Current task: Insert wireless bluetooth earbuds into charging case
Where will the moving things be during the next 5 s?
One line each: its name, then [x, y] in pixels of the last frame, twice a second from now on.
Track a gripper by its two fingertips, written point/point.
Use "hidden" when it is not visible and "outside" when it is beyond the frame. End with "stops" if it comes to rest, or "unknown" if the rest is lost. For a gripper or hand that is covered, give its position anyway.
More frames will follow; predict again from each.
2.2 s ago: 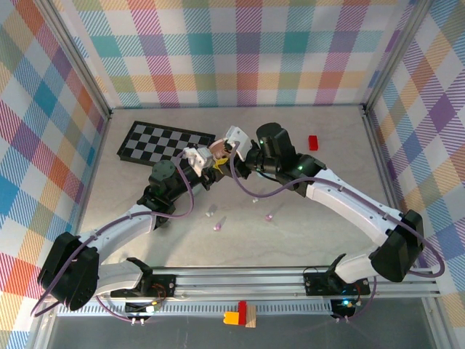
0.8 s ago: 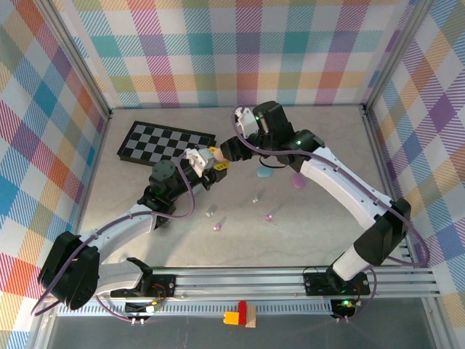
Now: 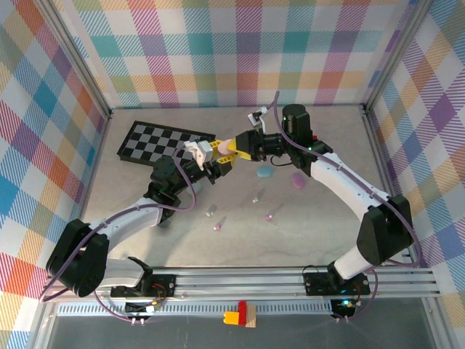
pink earbud charging case: [227, 147] [231, 149] [238, 164] [241, 175] [244, 176] [248, 175] stops
mint green earbud charging case: [194, 188] [194, 188] [194, 188] hidden hidden hidden hidden [205, 173] [223, 176] [229, 177] [233, 172]
robot's left gripper: [229, 145]/[236, 154] [226, 141]/[240, 162] [205, 154]/[224, 176] [183, 167]/[205, 179] [182, 174]/[200, 186] [185, 181]/[201, 192] [190, 188]/[196, 193] [201, 173]/[208, 179] [225, 172]/[228, 182] [229, 175]/[233, 185] [230, 173]/[233, 183]
robot's right gripper: [228, 143]/[231, 146] [235, 145]/[237, 147] [244, 157]/[248, 159] [241, 172]/[246, 175] [241, 160]/[253, 164] [249, 159]/[262, 162] [251, 161]/[263, 164] [249, 158]/[262, 161] [237, 165]/[248, 166] [229, 172]/[238, 173] [230, 172]/[235, 172]

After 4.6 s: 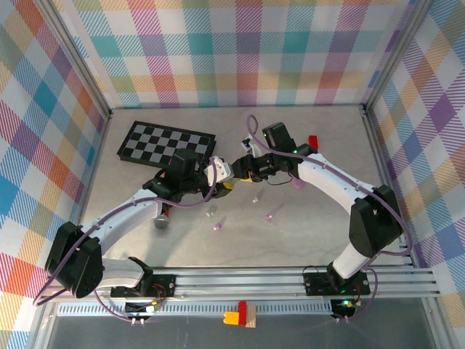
mint green earbud charging case: [230, 177] [234, 170] [240, 159] [247, 150] [252, 142] [253, 142] [253, 142] [253, 142] [253, 142] [252, 147] [251, 152]
robot's left gripper: [229, 175]/[233, 186] [229, 172]/[233, 184] [228, 158]/[240, 180] [234, 145]/[245, 166] [243, 138]/[251, 158] [249, 138]/[254, 156] [253, 139]/[257, 155] [255, 141]/[257, 153] [256, 141]/[258, 152] [256, 143]/[258, 153] [252, 152]/[253, 161]
robot's right gripper: [230, 173]/[237, 174] [230, 172]/[234, 172] [244, 154]/[246, 156] [255, 135]/[255, 139] [259, 134]/[257, 138] [259, 134]/[258, 138] [259, 134]/[258, 138] [259, 135]/[258, 139] [259, 135]/[258, 139] [261, 130]/[259, 141] [269, 142]/[282, 135]

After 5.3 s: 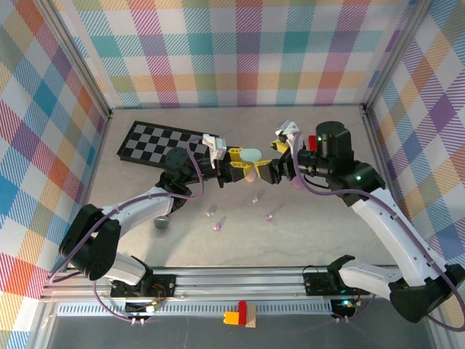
mint green earbud charging case: [251, 156] [249, 156] [247, 156] [236, 150] [229, 148] [227, 149] stops
robot's left gripper: [251, 155]/[253, 164] [249, 156]/[251, 164] [249, 160]/[250, 169] [237, 154]/[239, 162] [228, 151]/[231, 159] [228, 153]/[231, 161] stops
robot's right gripper: [258, 159]/[275, 140] [258, 154]/[276, 137] [258, 142]/[278, 128] [276, 144]/[296, 135] [269, 179]/[279, 185] [254, 192]/[264, 198] [252, 190]/[261, 195] [251, 191]/[259, 195] [251, 191]/[256, 194] [249, 193]/[254, 195] [247, 194]/[253, 196]

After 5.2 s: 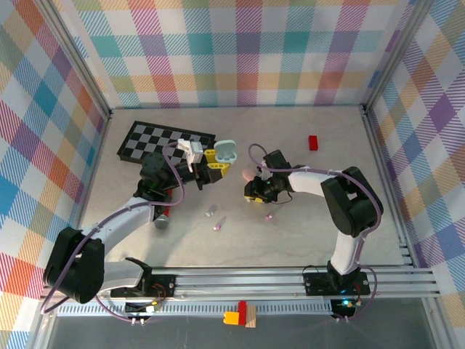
mint green earbud: [249, 198] [249, 197] [248, 198] [246, 203] [244, 205] [251, 203] [260, 199] hidden hidden hidden hidden
robot's right gripper: [248, 193]/[255, 195] [242, 188]/[250, 190] [242, 191]/[250, 193] [241, 197]/[247, 198] [242, 201]/[247, 202] [242, 205]/[246, 205] [253, 197]/[256, 197] [277, 190]/[281, 190] [278, 179]/[281, 179] [266, 167]/[269, 166] [255, 159]/[258, 157]

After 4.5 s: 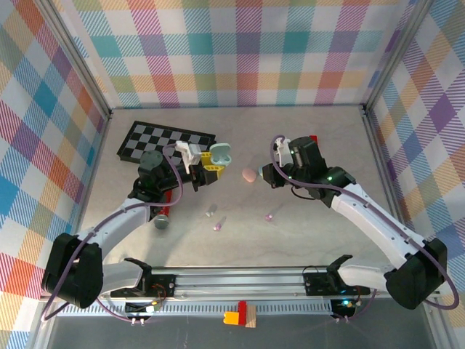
mint green earbud charging case: [220, 155] [225, 158] [228, 160] [228, 162] [228, 164] [228, 163] [228, 163] [228, 160] [227, 158] stops
robot's left gripper: [221, 158]/[224, 166] [227, 161]/[230, 170] [228, 165]/[230, 173] [229, 167]/[231, 175] [229, 168]/[230, 177] [229, 168]/[231, 176] [229, 167]/[231, 176] [229, 165]/[231, 174] [227, 160]/[230, 168] stops
robot's right gripper: [266, 167]/[269, 166] [255, 159]/[258, 157] [240, 159]/[242, 157] [237, 160]/[239, 158] [235, 161]/[238, 159] [235, 161]/[241, 156] [236, 156]/[246, 150] [236, 155]/[244, 151] [236, 157]/[245, 153] [231, 156]/[238, 153] [234, 156]/[237, 154]

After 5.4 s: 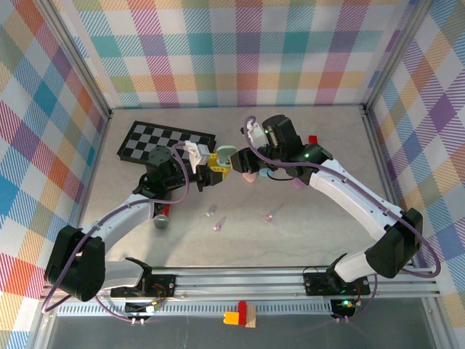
mint green earbud charging case: [227, 156] [226, 157] [226, 157] [226, 158] [226, 157] [225, 156] [225, 156] [214, 149] [190, 134] [171, 122] [164, 118]
mint green earbud: [228, 164] [228, 164] [228, 164] [228, 164] [228, 164] [228, 163] [227, 162] [217, 156] [194, 139] [176, 127] [169, 122]
robot's left gripper: [227, 161]/[230, 169] [226, 159]/[229, 168] [227, 160]/[230, 168] [227, 161]/[229, 169] [227, 161]/[229, 169] [227, 160]/[229, 168] [226, 159]/[229, 167] [218, 156]/[222, 164] [190, 139]/[195, 144] [169, 124]/[175, 127] [166, 124]/[172, 127]
robot's right gripper: [232, 156]/[240, 153] [232, 155]/[241, 150] [235, 153]/[243, 150] [234, 154]/[241, 151] [231, 156]/[240, 152] [230, 153]/[241, 148] [230, 150]/[242, 144] [243, 157]/[256, 153] [225, 190]/[238, 185] [199, 207]/[209, 199] [203, 211]/[210, 204]

